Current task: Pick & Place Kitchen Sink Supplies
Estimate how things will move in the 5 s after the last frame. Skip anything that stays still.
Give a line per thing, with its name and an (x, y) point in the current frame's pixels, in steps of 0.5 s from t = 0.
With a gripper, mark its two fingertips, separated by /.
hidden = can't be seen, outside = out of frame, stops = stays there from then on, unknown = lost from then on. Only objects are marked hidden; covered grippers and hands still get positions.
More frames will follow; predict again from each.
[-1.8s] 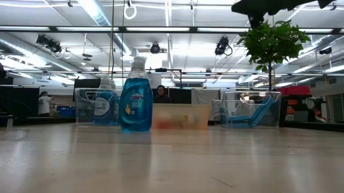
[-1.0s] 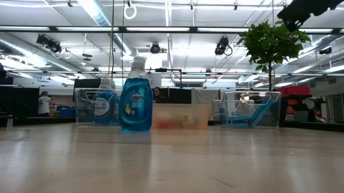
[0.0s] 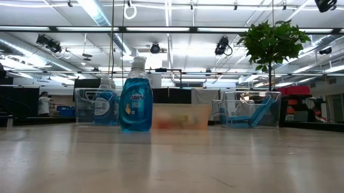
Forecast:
robot's left gripper: outside outside outside outside outside outside outside outside outside (92, 5)/outside (111, 26)/(99, 16)

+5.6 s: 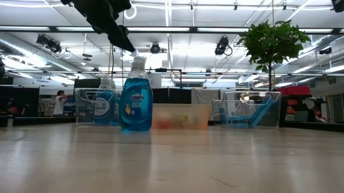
blue Dawn dish soap bottle: (137, 96) (137, 96) (137, 96) (137, 96) (137, 94) (132, 79) (129, 64) (125, 62) (116, 71) (114, 89) (114, 99)
robot's left gripper: (133, 50)/(123, 39) (145, 65)/(134, 54) (147, 73)/(137, 63) (147, 72)/(141, 66) (147, 71)/(144, 68) (141, 56)/(138, 53) (132, 38)/(131, 35) (129, 38)/(129, 35) (120, 49)/(119, 47) (120, 66)/(120, 64) (120, 79)/(120, 78)

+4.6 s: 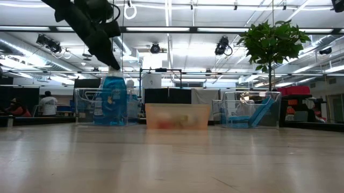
robot's left gripper: (120, 68)/(120, 67) (121, 79)/(121, 78) (120, 82)/(119, 81) (117, 79)/(116, 79) (113, 57)/(112, 49) (106, 30)/(95, 15) (93, 16)/(87, 9) (71, 14)/(71, 13) (54, 17)/(54, 17) (68, 13)/(68, 13) (81, 26)/(81, 25)

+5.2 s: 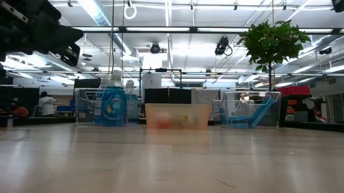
robot's left gripper: (81, 33)/(81, 33) (80, 49)/(80, 49) (81, 62)/(81, 62) (81, 63)/(80, 62) (81, 47)/(79, 46) (80, 41)/(78, 40) stops

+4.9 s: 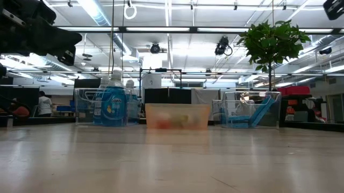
robot's right gripper: outside outside (278, 6)/(277, 8) (273, 23)/(272, 24) (275, 32)/(274, 33) (275, 44)/(274, 45) (273, 46)/(271, 47) stops

